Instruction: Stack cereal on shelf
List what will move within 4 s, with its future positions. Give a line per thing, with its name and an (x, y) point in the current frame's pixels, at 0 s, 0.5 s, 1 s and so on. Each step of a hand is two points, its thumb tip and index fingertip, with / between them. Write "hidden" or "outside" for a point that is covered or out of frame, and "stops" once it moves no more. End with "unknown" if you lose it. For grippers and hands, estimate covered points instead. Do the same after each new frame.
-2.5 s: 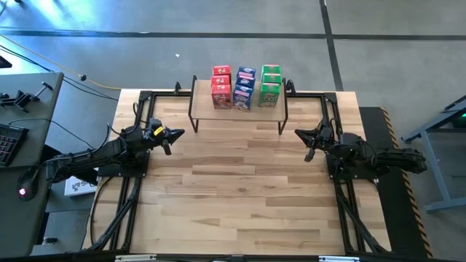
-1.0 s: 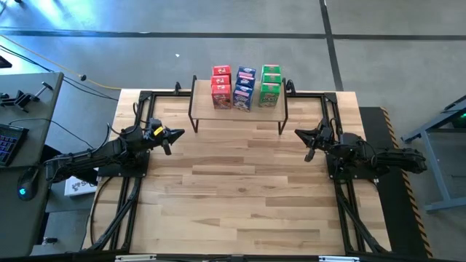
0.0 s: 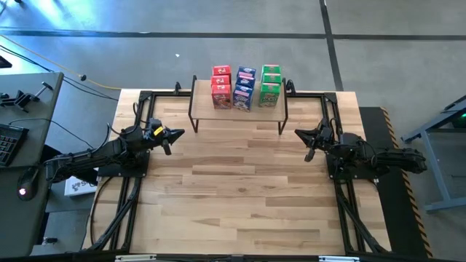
human hand: outside outside outside outside outside outside (1, 202)/(9, 183) (4, 198)/(13, 181) (7, 194)/(17, 179)

